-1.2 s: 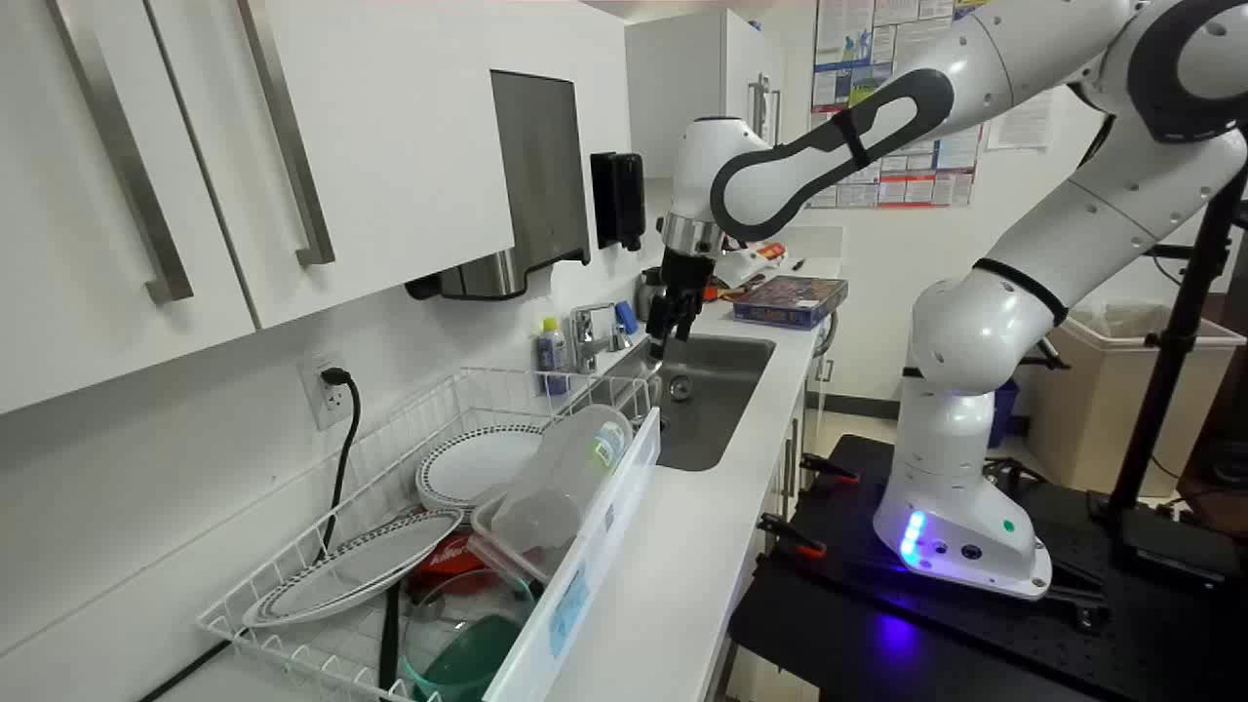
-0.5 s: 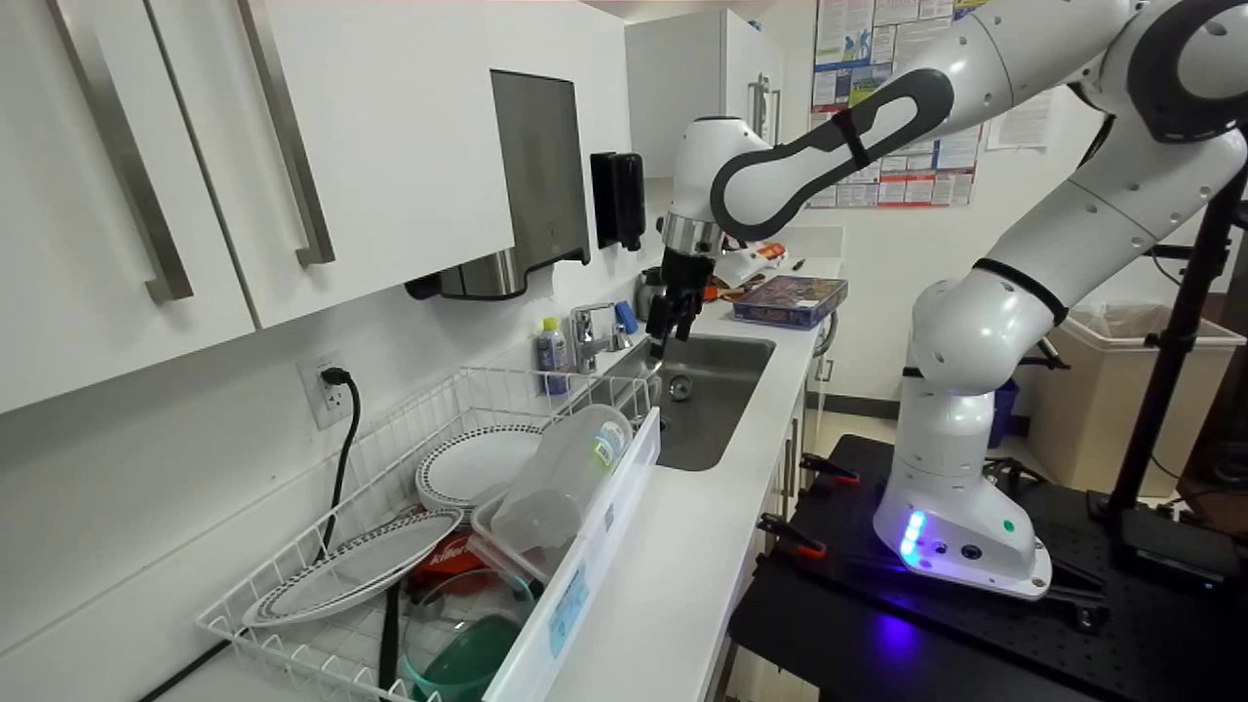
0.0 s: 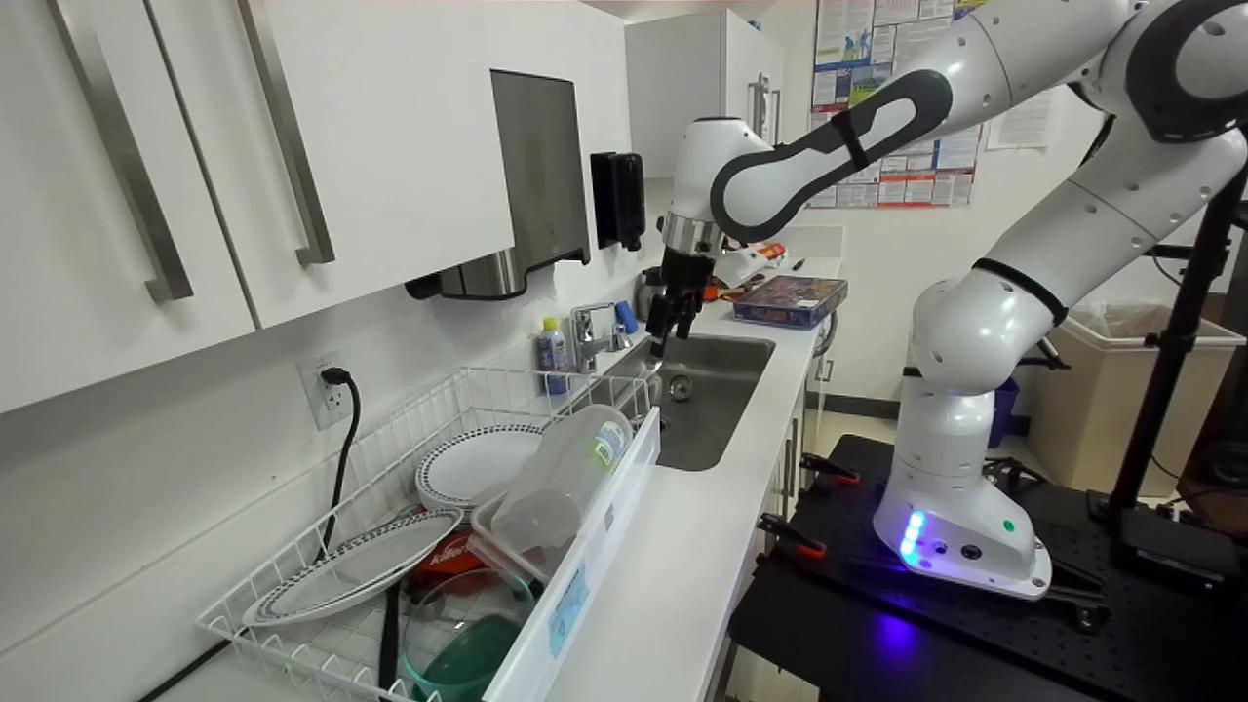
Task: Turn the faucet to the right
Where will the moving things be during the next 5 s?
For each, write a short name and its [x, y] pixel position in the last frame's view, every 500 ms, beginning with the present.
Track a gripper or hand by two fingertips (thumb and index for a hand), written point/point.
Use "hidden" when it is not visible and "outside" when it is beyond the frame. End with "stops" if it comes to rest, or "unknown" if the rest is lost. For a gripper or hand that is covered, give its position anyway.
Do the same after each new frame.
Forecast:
gripper: [678, 339]/[656, 355] [670, 325]/[644, 340] [663, 333]/[635, 346] [662, 331]/[634, 344] [655, 326]/[626, 338] [627, 334]/[614, 340] [605, 338]/[605, 339] [595, 350]/[594, 350] [596, 356]/[596, 356] [609, 354]/[608, 354] [635, 343]/[635, 343]

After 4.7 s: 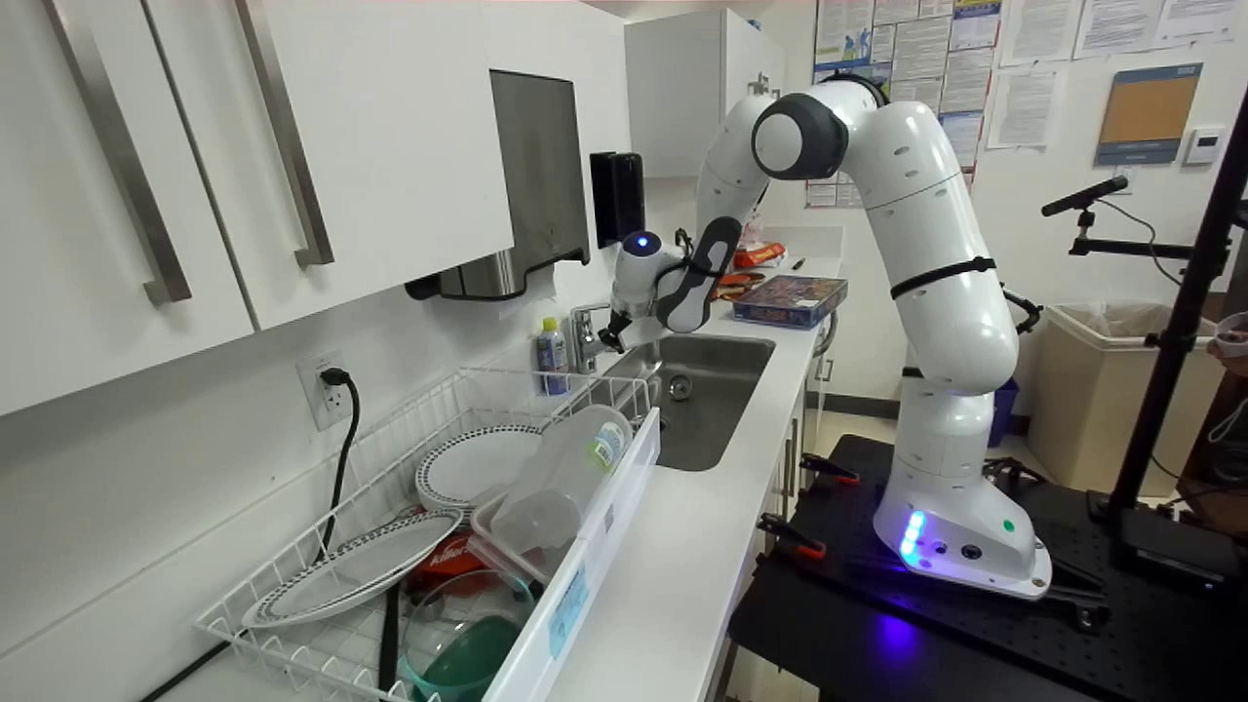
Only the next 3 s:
human hand: [1230, 337]/[1215, 351] [1216, 330]/[1198, 346] [1193, 325]/[1177, 340] [1165, 322]/[1150, 336] [1139, 324]/[1125, 337] [1151, 324]/[1139, 337] outside
gripper: [619, 350]/[619, 350] [649, 337]/[649, 337] [667, 331]/[667, 331] [679, 325]/[679, 325] [678, 318]/[678, 318] [675, 317]/[674, 317] [672, 330]/[672, 330]

